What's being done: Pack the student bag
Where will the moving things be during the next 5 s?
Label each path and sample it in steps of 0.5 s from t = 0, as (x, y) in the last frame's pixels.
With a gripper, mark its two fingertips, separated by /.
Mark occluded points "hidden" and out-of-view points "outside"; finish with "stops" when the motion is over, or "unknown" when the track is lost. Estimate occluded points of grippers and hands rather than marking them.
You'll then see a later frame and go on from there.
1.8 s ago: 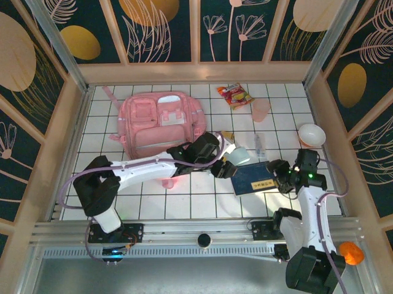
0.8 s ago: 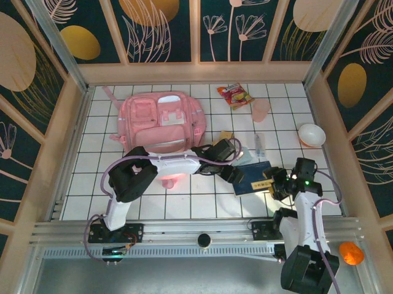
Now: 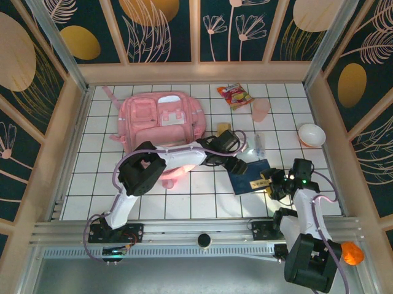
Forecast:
dark blue book: (252, 177) (251, 178) (249, 180) (248, 180) (247, 177) (238, 164) (224, 144) (209, 124) (213, 124) (217, 125) (212, 129)
robot's left gripper: (233, 161)/(243, 168) (242, 157)/(252, 165) (241, 165)/(249, 171) (235, 171)/(243, 176) (242, 171)/(243, 171) (233, 153)/(234, 153) (212, 131)/(213, 131) (196, 123)/(196, 124) (196, 123)/(196, 123) (201, 124)/(201, 124) (197, 119)/(201, 128)
robot's right gripper: (262, 176)/(266, 188) (263, 177)/(268, 190) (259, 182)/(263, 191) (257, 184)/(261, 190) (256, 182)/(259, 187) (262, 149)/(267, 155) (265, 121)/(271, 124) (247, 122)/(253, 119) (239, 124)/(248, 115) (217, 134)/(222, 124) (223, 135)/(224, 135)

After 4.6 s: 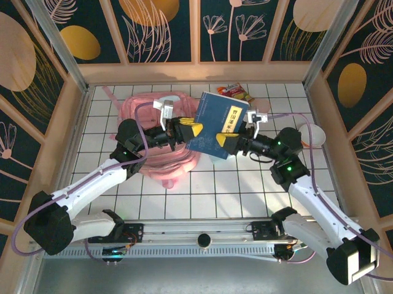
pink backpack: (162, 135) (162, 135) (162, 135) (162, 135) (162, 135) (162, 135) (162, 135) (162, 135) (163, 135) (168, 135) (172, 135)
dark blue book: (217, 125) (211, 130) (203, 144) (201, 153) (209, 149) (217, 146) (230, 134) (241, 126) (244, 130) (251, 132) (229, 132)
robot's left gripper: (201, 123)/(201, 124) (195, 117)/(202, 130) (182, 122)/(189, 147) (188, 146)/(188, 153) (192, 147)/(192, 148) (197, 142)/(197, 143) (196, 132)/(199, 146) (169, 130)/(180, 149) (167, 138)/(175, 154) (173, 124)/(173, 124) (180, 109)/(180, 109)
robot's right gripper: (217, 135)/(221, 126) (222, 135)/(223, 134) (211, 152)/(212, 151) (208, 155)/(208, 154) (234, 150)/(245, 134) (236, 155)/(239, 141) (234, 146)/(234, 144) (251, 135)/(252, 135) (252, 139)/(253, 138) (258, 139)/(259, 139) (225, 151)/(226, 152)

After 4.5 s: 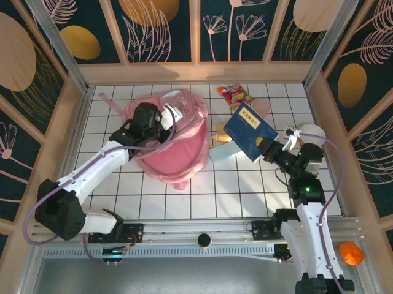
pink backpack: (168, 135) (172, 135) (176, 134) (179, 134) (179, 135) (177, 135) (174, 134) (174, 133) (175, 130) (179, 119) (181, 116)
dark blue book: (251, 132) (229, 132) (207, 133) (191, 132) (186, 133) (185, 134) hidden hidden hidden hidden hidden
robot's left gripper: (173, 123)/(174, 123) (180, 109)/(180, 109) (182, 109)/(182, 109) (183, 109)/(183, 109) (183, 110)/(183, 110) (183, 114)/(183, 114) (167, 122)/(182, 126) (133, 130)/(148, 126) (133, 131)/(147, 127) (138, 134)/(150, 135) (144, 135)/(154, 139)
robot's right gripper: (258, 139)/(259, 139) (225, 151)/(225, 152) (206, 145)/(206, 146) (193, 128)/(194, 130) (194, 137)/(198, 147) (198, 141)/(204, 149) (195, 142)/(207, 139) (172, 176)/(179, 161) (180, 161)/(180, 161) (192, 128)/(193, 127) (195, 127)/(195, 126)

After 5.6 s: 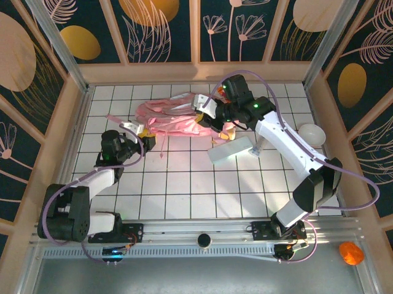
pink backpack: (182, 116) (182, 116) (177, 117) (174, 116) (166, 115) (168, 119) (173, 124) stops
robot's left gripper: (148, 131)/(155, 135) (153, 130)/(153, 130) (151, 132)/(151, 132) (152, 133)/(153, 133) (161, 134)/(161, 134) (155, 124)/(167, 138) (153, 128)/(161, 148) (161, 138)/(161, 138) (162, 142)/(162, 142) stops
robot's right gripper: (196, 120)/(196, 119) (196, 120)/(196, 119) (190, 118)/(191, 117) (186, 119)/(187, 119) (178, 124)/(178, 124) (182, 135)/(182, 135) (188, 144)/(188, 143) (190, 140)/(191, 134) (192, 134)/(200, 128) (179, 149)/(189, 152) (185, 134)/(194, 142)

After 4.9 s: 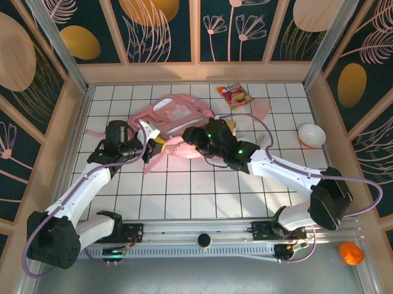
robot's left gripper: (164, 143)/(164, 143) (166, 145)/(166, 145) (163, 133)/(171, 151) (171, 142)/(171, 142) (167, 148)/(167, 148) (170, 146)/(170, 146) (172, 144)/(172, 144) (173, 143)/(173, 143) (173, 142)/(173, 143) (173, 142)/(173, 143) (169, 145)/(169, 146)
robot's right gripper: (184, 135)/(194, 143) (190, 136)/(190, 136) (189, 139)/(189, 139) (189, 138)/(189, 138) (184, 135)/(187, 136) (199, 132)/(206, 134) (179, 147)/(187, 148) (184, 145)/(188, 146) (186, 146)/(189, 146) (190, 144)/(190, 144) (198, 144)/(198, 144)

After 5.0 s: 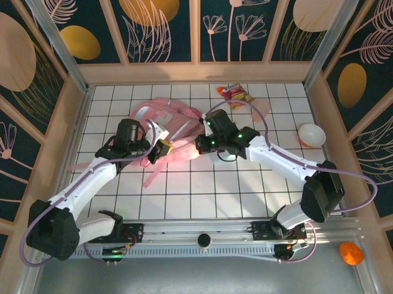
pink backpack: (168, 130) (157, 130) (159, 127) (159, 127) (159, 127) (158, 129) (157, 132) (157, 135) (158, 137) (156, 143) (157, 147)
robot's left gripper: (169, 146)/(169, 146) (150, 156)/(159, 154) (142, 149)/(155, 150) (158, 146)/(165, 160) (168, 155)/(168, 155) (164, 155)/(164, 155) (176, 149)/(180, 165) (179, 158)/(180, 162) (173, 161)/(173, 161) (178, 159)/(183, 174) (180, 165)/(180, 165)
robot's right gripper: (198, 144)/(198, 144) (183, 161)/(183, 161) (176, 165)/(176, 165) (176, 165)/(176, 165) (178, 162)/(178, 162) (198, 151)/(198, 151) (189, 160)/(189, 160) (187, 160)/(187, 160) (202, 149)/(202, 149) (190, 165)/(190, 164) (188, 165)/(188, 165)

